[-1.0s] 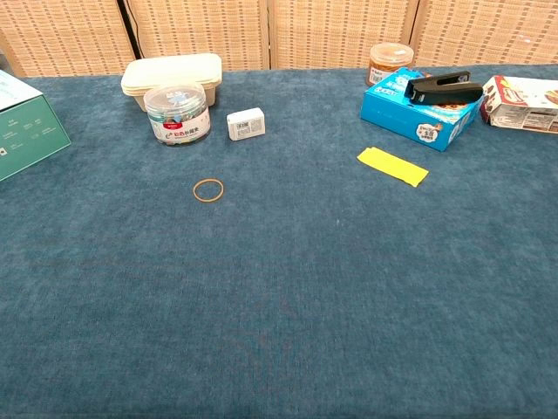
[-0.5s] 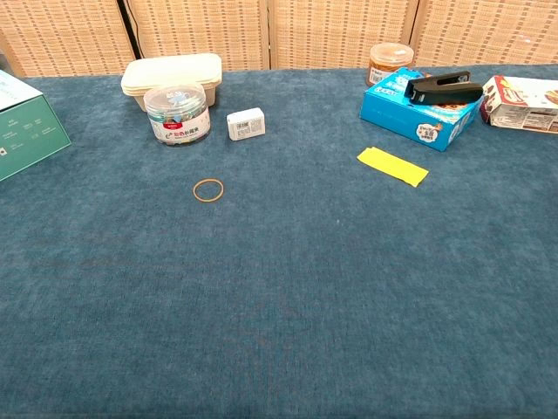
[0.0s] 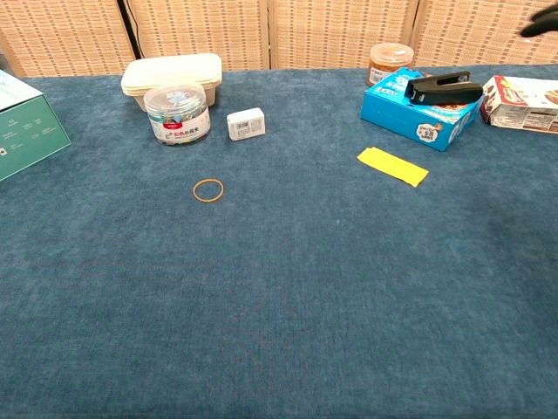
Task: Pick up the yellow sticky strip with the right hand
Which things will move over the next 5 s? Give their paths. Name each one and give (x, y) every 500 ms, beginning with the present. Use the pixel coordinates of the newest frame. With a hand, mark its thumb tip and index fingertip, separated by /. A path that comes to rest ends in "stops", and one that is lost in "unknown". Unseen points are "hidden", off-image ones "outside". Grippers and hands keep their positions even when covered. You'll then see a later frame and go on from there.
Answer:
right robot hand: (556, 140)/(521, 34) (500, 158)/(443, 65) (462, 174)/(398, 95) (441, 182)/(376, 116) (431, 183)/(369, 123) (421, 184)/(361, 127) (407, 177)/(347, 120) (388, 155)/(331, 91) (422, 170)/(358, 110) (424, 184)/(362, 128) (417, 182)/(375, 148)

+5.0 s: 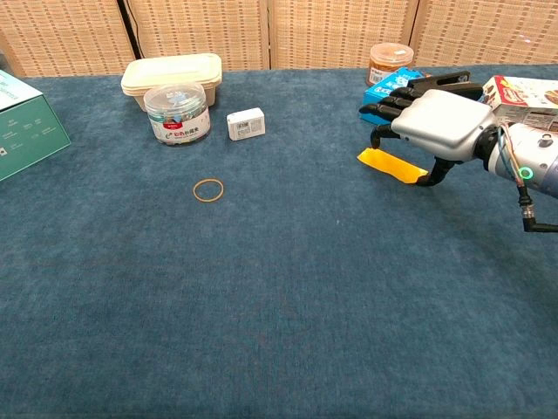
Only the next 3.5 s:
yellow sticky strip: (392, 165) (385, 161) (382, 159) (374, 144) (366, 98) (425, 101) (482, 93) hidden
right robot hand: (417, 182)/(375, 148) (403, 175)/(386, 163) (398, 168)/(391, 161) (387, 141)/(384, 136) (370, 85)/(365, 65) (411, 79)/(396, 0) (472, 66)/(471, 0) outside

